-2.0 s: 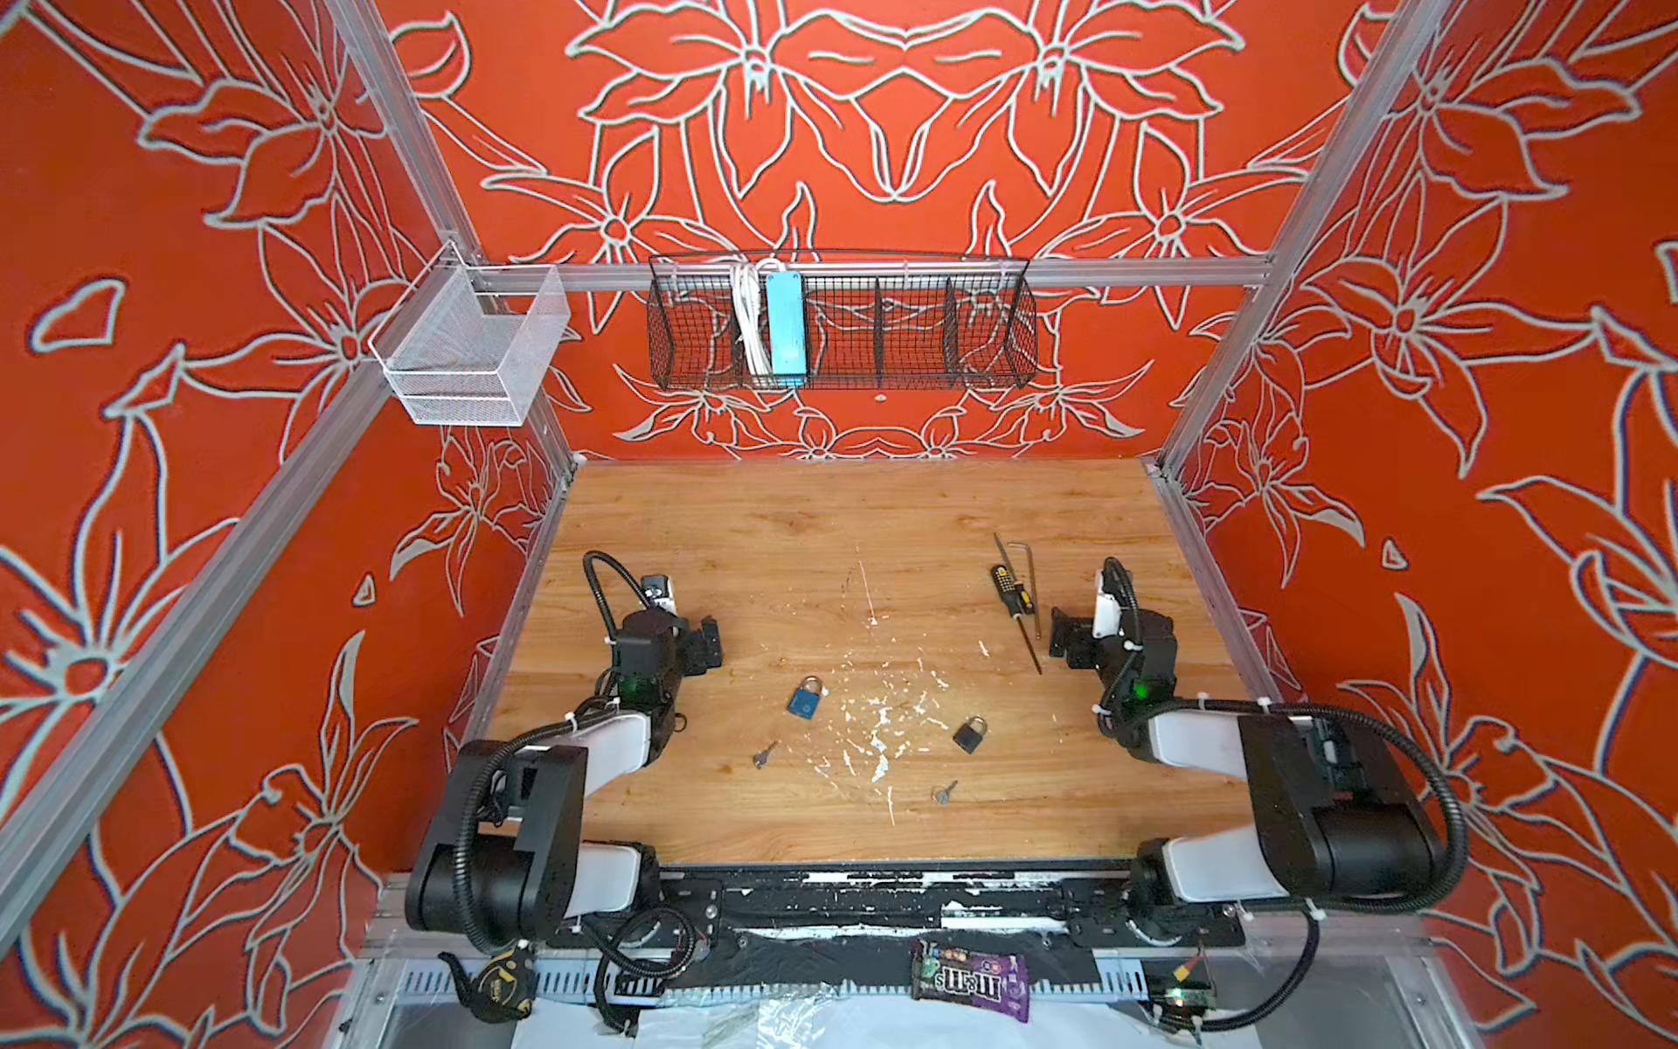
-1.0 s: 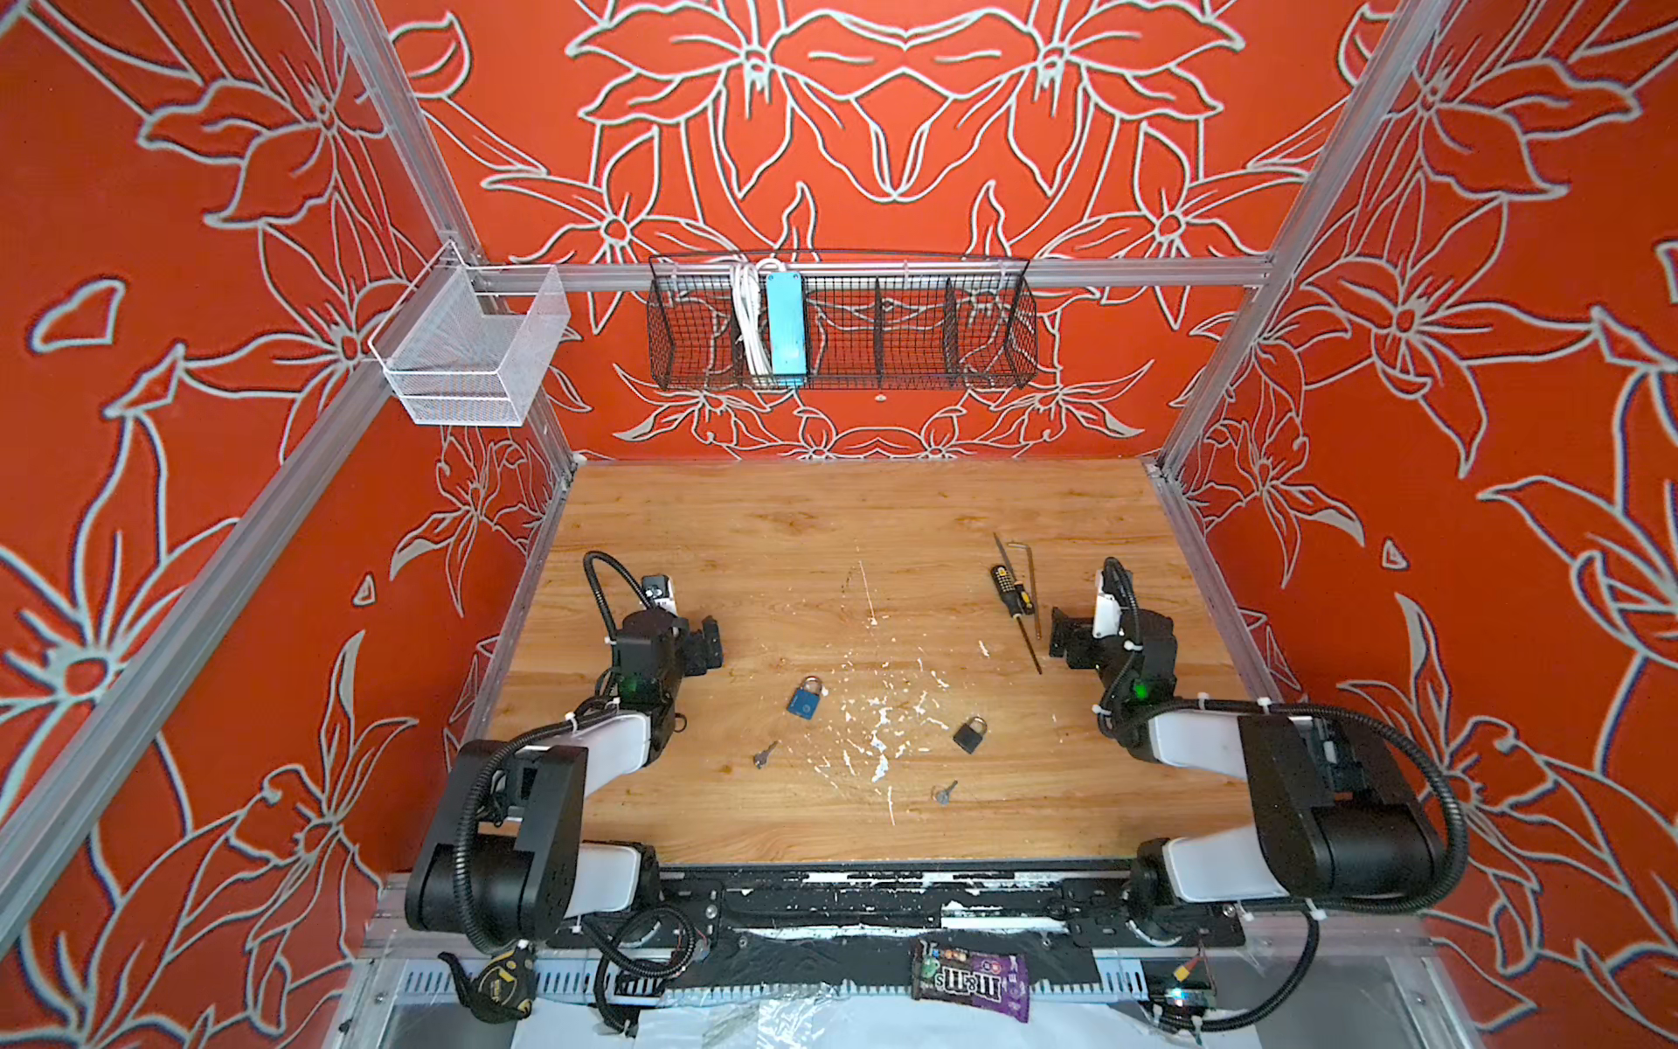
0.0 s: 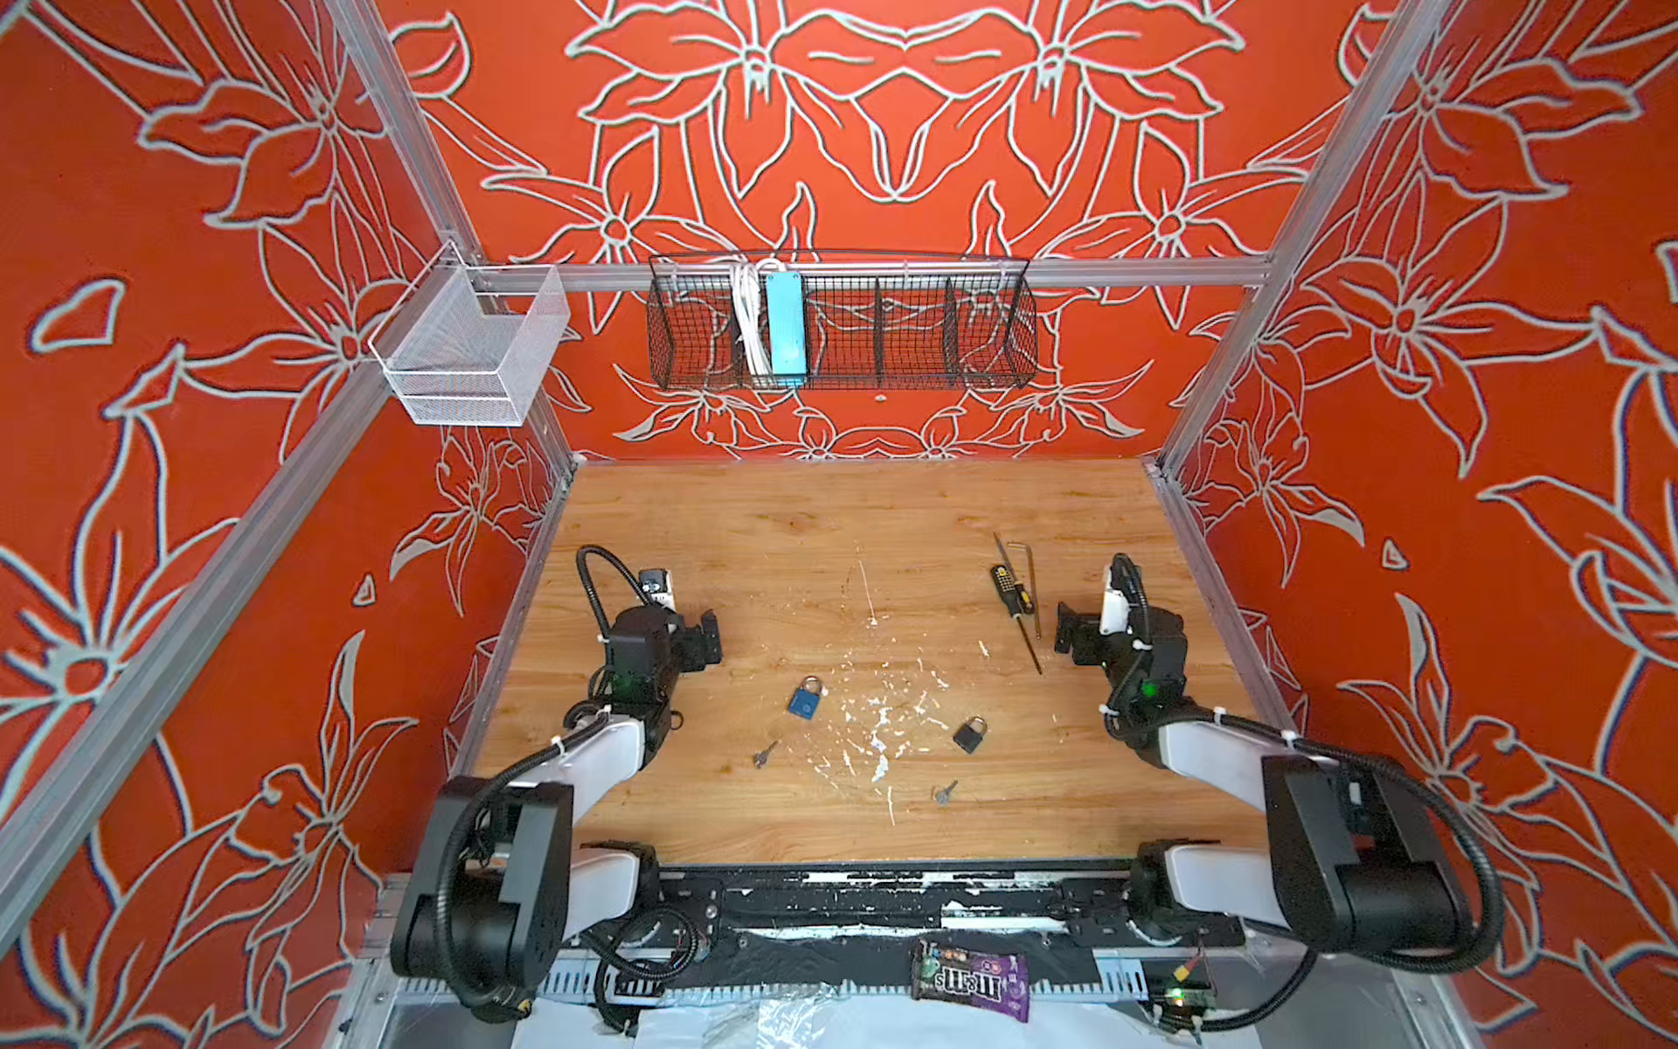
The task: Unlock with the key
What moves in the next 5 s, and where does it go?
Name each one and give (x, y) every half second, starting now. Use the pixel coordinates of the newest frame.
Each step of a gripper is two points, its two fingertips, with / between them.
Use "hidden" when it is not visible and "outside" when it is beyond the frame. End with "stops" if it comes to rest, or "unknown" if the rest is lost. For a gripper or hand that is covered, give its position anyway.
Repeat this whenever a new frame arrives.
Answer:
robot's left gripper: (649, 618)/(710, 615) (628, 608)/(691, 591) (645, 630)/(697, 599) (694, 661)/(744, 632) (754, 698)/(810, 682) (783, 725)/(842, 712) stops
robot's right gripper: (1060, 605)/(1123, 605) (1073, 582)/(1136, 594) (1069, 609)/(1124, 636) (1026, 652)/(1081, 674) (980, 722)/(1031, 730) (939, 780)/(985, 781) (915, 788)/(960, 788) (883, 778)/(925, 774) (906, 795)/(948, 784) stops

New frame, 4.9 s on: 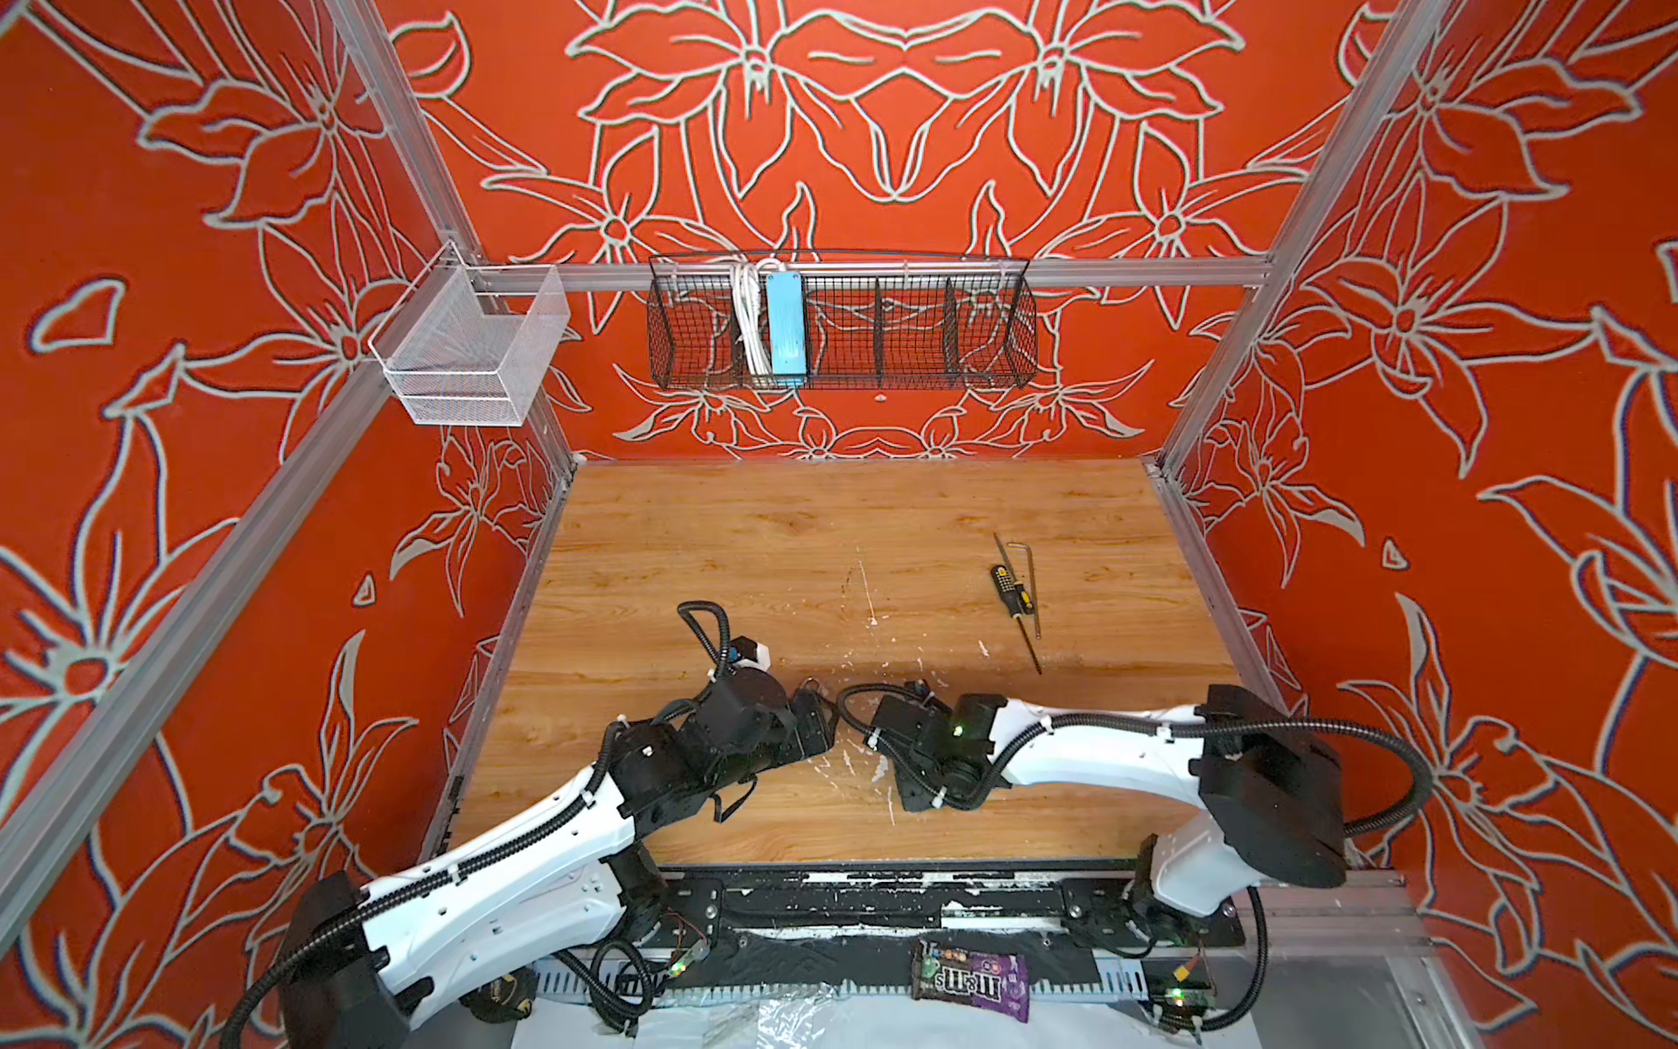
robot's left gripper: (779, 731)/(837, 712) (779, 734)/(836, 715) (779, 735)/(836, 716) (779, 736)/(836, 716) (779, 736)/(836, 716) (790, 733)/(845, 711) (838, 714)/(886, 692) (893, 699)/(918, 688) (910, 694)/(921, 690) (914, 692)/(915, 692) (920, 644)/(921, 644)
robot's right gripper: (914, 789)/(938, 784) (924, 790)/(938, 787) (929, 789)/(940, 787) (937, 794)/(950, 792) (945, 798)/(951, 797) (941, 786)/(942, 786) (925, 750)/(926, 750) (923, 725)/(924, 725) (922, 720)/(923, 720) (916, 717)/(922, 718) (929, 698)/(955, 694)

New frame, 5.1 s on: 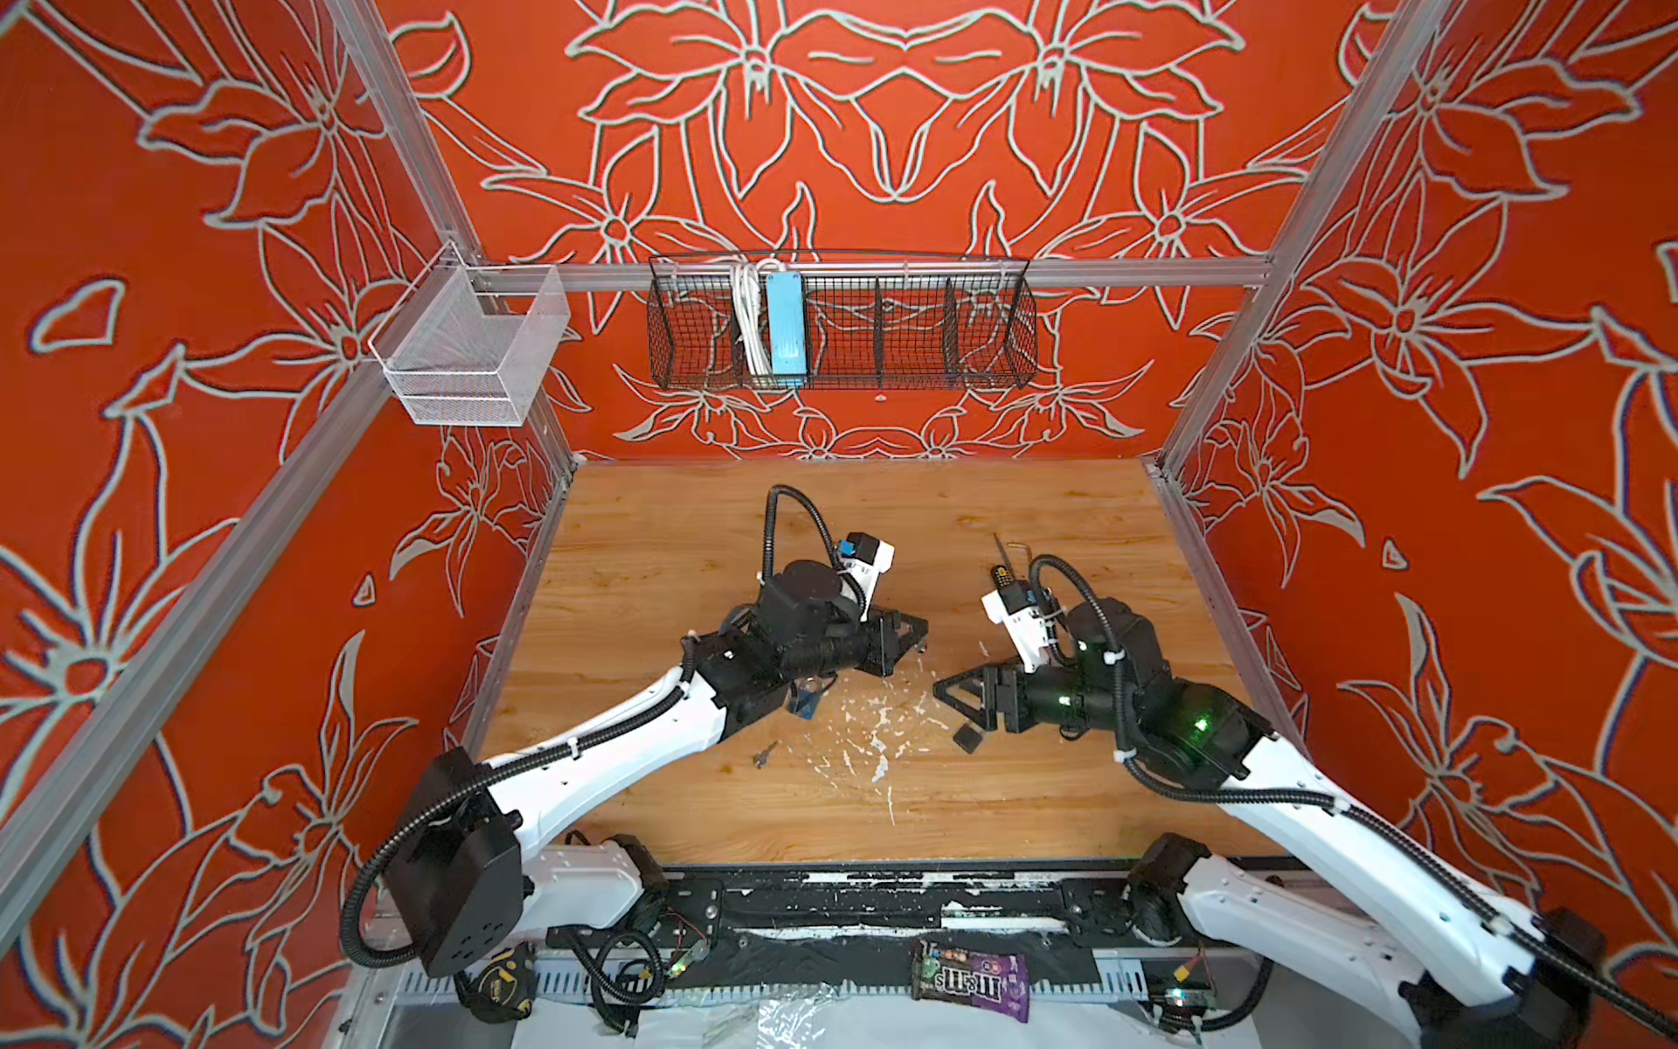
small silver key: (931, 687) (941, 658) (941, 645) (945, 638) (947, 635) (959, 627) (985, 631) (999, 645) hidden hidden hidden
robot's left gripper: (927, 630)/(928, 630) (948, 629)/(949, 629) (956, 622)/(956, 622) (961, 621)/(961, 622) (961, 619)/(961, 619) (955, 605)/(973, 615) (916, 625)/(968, 638) (927, 705)/(989, 726) (959, 716)/(1013, 740) (954, 723)/(998, 745) (951, 729)/(983, 744)
robot's right gripper: (935, 689)/(959, 682) (946, 663)/(956, 654) (945, 654)/(948, 649) (945, 643)/(946, 641) (948, 643)/(948, 642) (954, 636)/(954, 636) (990, 635)/(991, 635) (1011, 665)/(1011, 665) (1023, 671)/(1024, 672) stops

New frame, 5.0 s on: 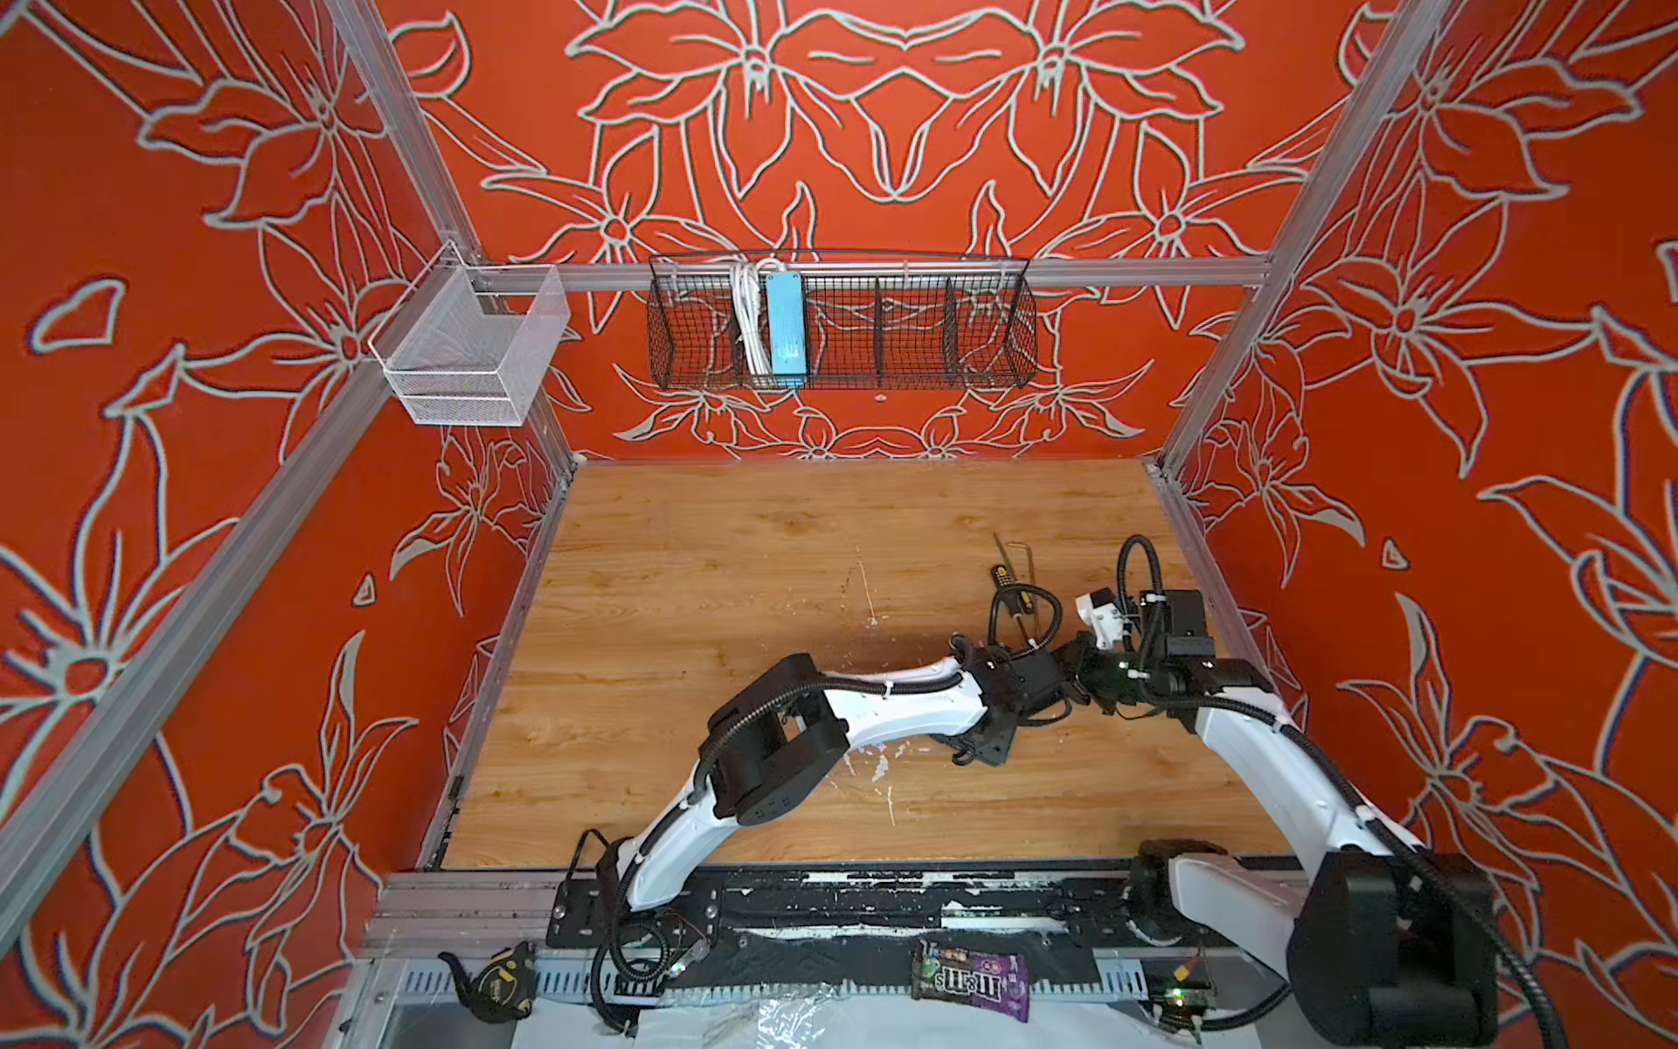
small silver key: hidden hidden hidden hidden hidden (1017, 669) (975, 698) (934, 698) stops
robot's left gripper: (951, 729)/(982, 743) (926, 727)/(955, 731) (924, 732)/(954, 734) (929, 732)/(956, 735) (933, 732)/(954, 734) (909, 739)/(929, 739) (901, 680)/(920, 672) (907, 667)/(924, 655) stops
robot's right gripper: (1027, 668)/(1028, 668) (1024, 670)/(1025, 671) (1023, 668)/(1024, 669) (1023, 667)/(1024, 668) (1022, 669)/(1022, 670) (1019, 675)/(1020, 676) (980, 715)/(981, 716) (937, 710)/(938, 710) (929, 700)/(930, 700) stops

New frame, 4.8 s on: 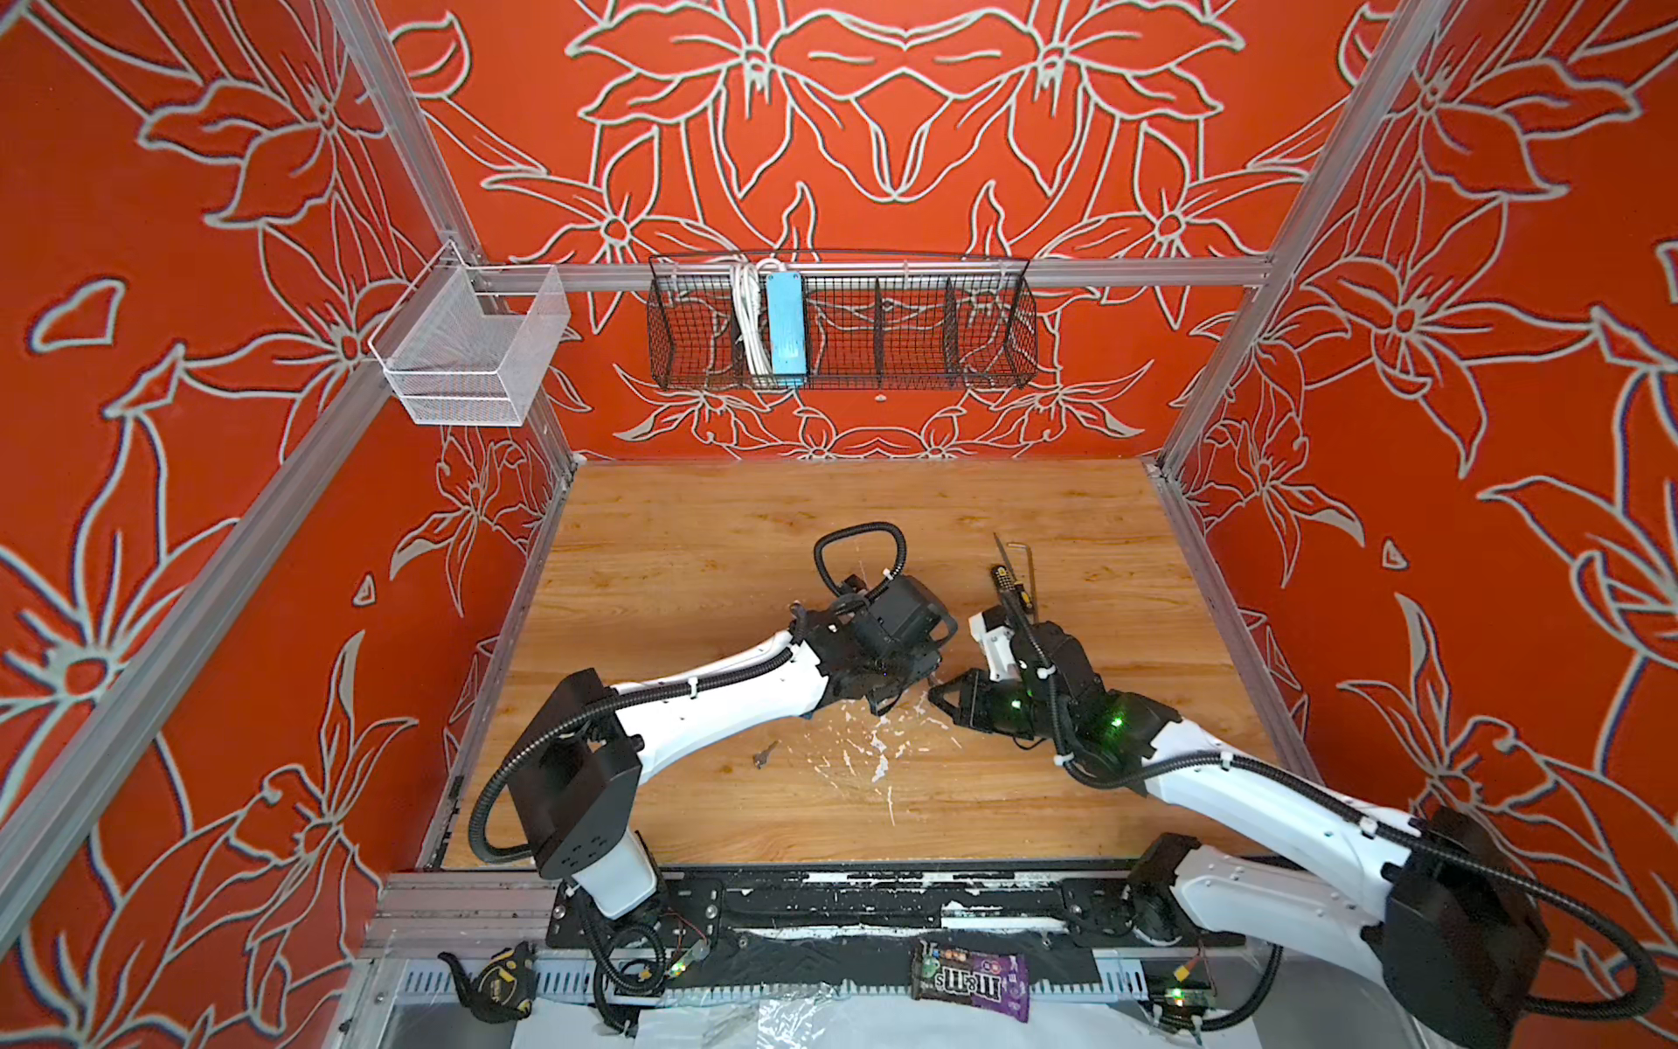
robot's right gripper: (929, 696)/(930, 696) (926, 698)/(927, 699) (924, 695)/(925, 695) (924, 689)/(925, 689) (929, 681)/(930, 681) (930, 672)/(931, 673) (931, 672)/(932, 672) (928, 661)/(940, 661) (924, 665)/(931, 667) stops

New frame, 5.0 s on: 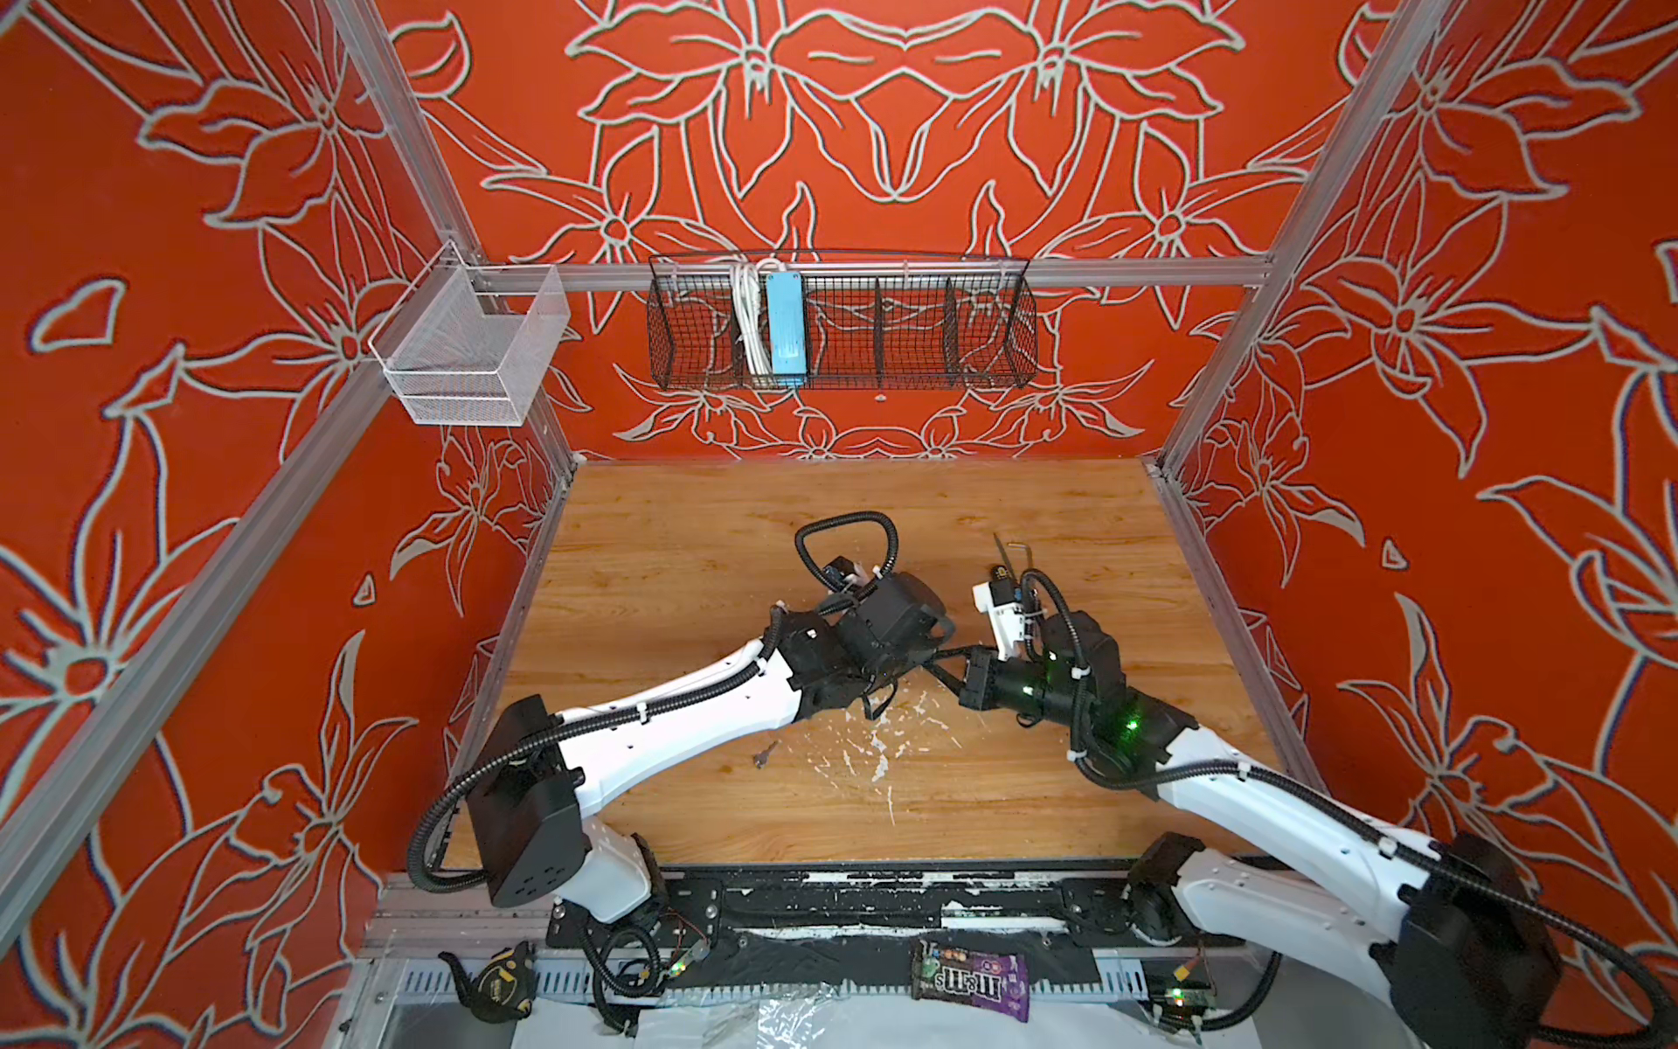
robot's left gripper: (908, 645)/(925, 634) (906, 634)/(923, 622) (898, 632)/(915, 621) (899, 627)/(915, 615) (899, 627)/(916, 615) (897, 624)/(912, 612) (900, 610)/(912, 596) (902, 614)/(915, 601) (881, 621)/(896, 609) (867, 617)/(887, 615) (849, 644)/(869, 651)
robot's right gripper: (924, 657)/(925, 657) (931, 660)/(938, 660) (926, 648)/(935, 649) (919, 646)/(927, 648) (915, 639)/(919, 640) (910, 633)/(911, 633) (909, 620)/(909, 620) (913, 625)/(914, 626) (919, 636)/(928, 639) (931, 646)/(948, 648) (909, 628)/(934, 629)

